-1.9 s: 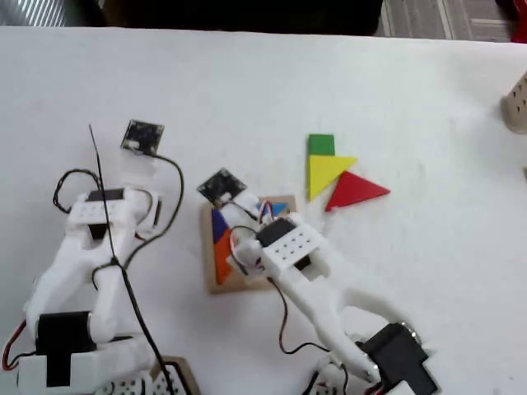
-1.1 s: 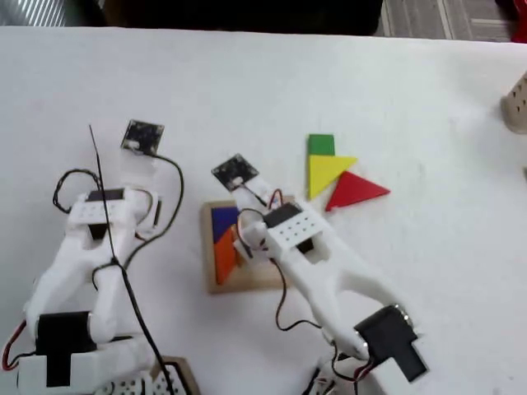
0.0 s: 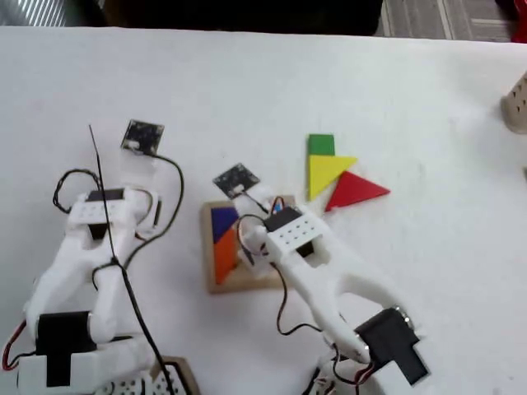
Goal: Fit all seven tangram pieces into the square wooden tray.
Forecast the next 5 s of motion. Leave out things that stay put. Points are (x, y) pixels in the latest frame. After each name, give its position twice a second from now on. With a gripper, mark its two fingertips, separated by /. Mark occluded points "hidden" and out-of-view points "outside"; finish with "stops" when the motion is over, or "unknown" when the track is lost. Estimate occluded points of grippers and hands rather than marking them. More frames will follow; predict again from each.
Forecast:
green square piece: (321, 146) (321, 146) (321, 146) (321, 146) (321, 146) (321, 146) (321, 146) (317, 149) (314, 152) stops
right gripper: (258, 249)/(264, 243) (248, 249)/(255, 243) (247, 246)/(254, 241) (266, 228)/(273, 223) (348, 201)/(356, 200) (355, 186)/(364, 186) (358, 172)/(369, 171) (338, 162)/(353, 161) (318, 152)/(337, 151) (304, 157)/(328, 151) (302, 161)/(326, 151)

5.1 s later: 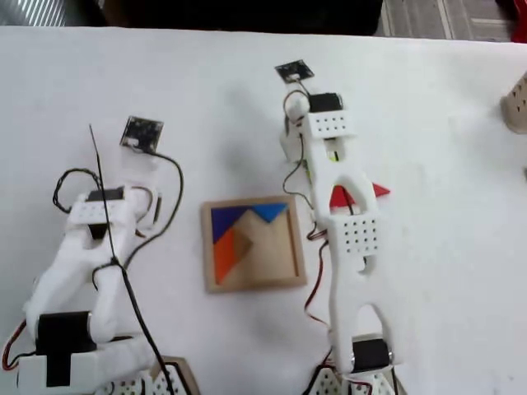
green square piece: (315, 156) (295, 182) (275, 207) hidden hidden hidden hidden hidden hidden (249, 225) (250, 224)
right gripper: (303, 162)/(326, 151) (284, 188)/(306, 176) (265, 213)/(286, 202) (252, 238)/(269, 223) (247, 241)/(263, 223) (245, 234)/(261, 217) (244, 233)/(261, 215) (252, 231)/(269, 215) (260, 230)/(277, 214) (262, 229)/(279, 213) (262, 233)/(277, 220)

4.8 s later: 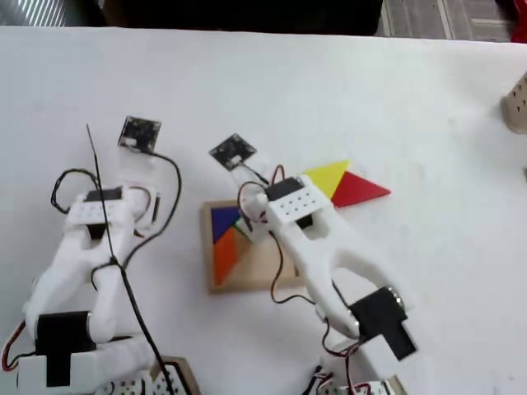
right gripper: (258, 229)/(274, 213) (269, 240)/(281, 230) (277, 235)/(286, 227) (280, 234)/(288, 227) (274, 237)/(282, 231) (262, 239)/(270, 232) (279, 227)/(287, 221) (331, 210)/(339, 207) (361, 207)/(370, 207) (372, 208)/(381, 209) (382, 207)/(393, 209)

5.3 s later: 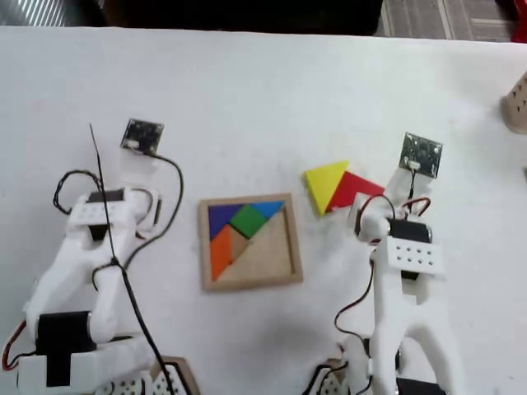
large red triangle: (354, 191) (354, 191) (352, 184) (353, 185) (355, 190) (358, 193) (361, 194) (363, 194) (365, 193) (371, 195) (393, 206)
right gripper: (387, 205)/(400, 208) (376, 188)/(398, 195) (363, 183)/(386, 190) (355, 183)/(379, 189) (350, 187)/(376, 191) (348, 192)/(372, 190) (350, 200)/(365, 183) (353, 206)/(360, 177) (357, 204)/(364, 175) (364, 203)/(372, 177) (382, 210)/(399, 188)

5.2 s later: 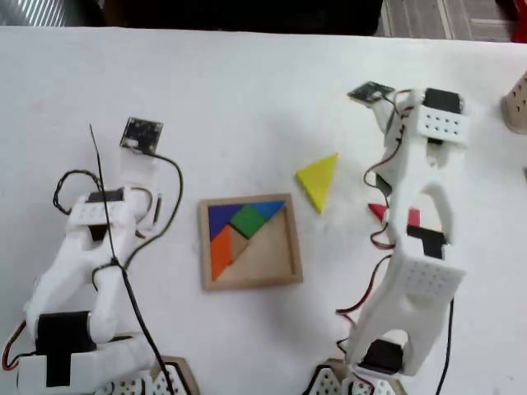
large red triangle: (402, 210) (400, 221) (400, 221) (400, 221) (401, 219) (403, 218) (410, 221) (409, 221) (409, 220) (407, 221) (403, 224)
right gripper: (390, 212)/(410, 193) (403, 226)/(423, 209) (400, 230)/(420, 210) (396, 235)/(416, 212) (395, 234)/(416, 211) (398, 231)/(418, 209) (400, 230)/(424, 211) (398, 229)/(428, 218) (395, 226)/(429, 221) stops

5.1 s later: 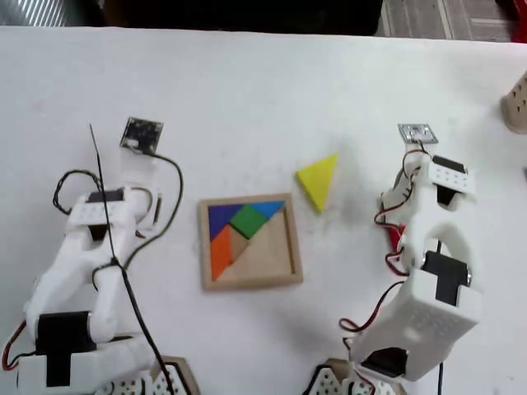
large red triangle: (403, 225) (405, 223) (404, 229) (403, 230) (403, 230) (405, 230) (403, 231) (403, 231) (402, 235) (397, 235) (394, 235)
right gripper: (393, 225)/(427, 221) (395, 226)/(428, 223) (395, 230)/(429, 229) (385, 232)/(422, 230) (380, 230)/(421, 228) (378, 231)/(420, 234) (381, 231)/(422, 235) (382, 230)/(423, 235) (381, 233)/(422, 237) (390, 235)/(428, 237) (398, 237)/(432, 236)

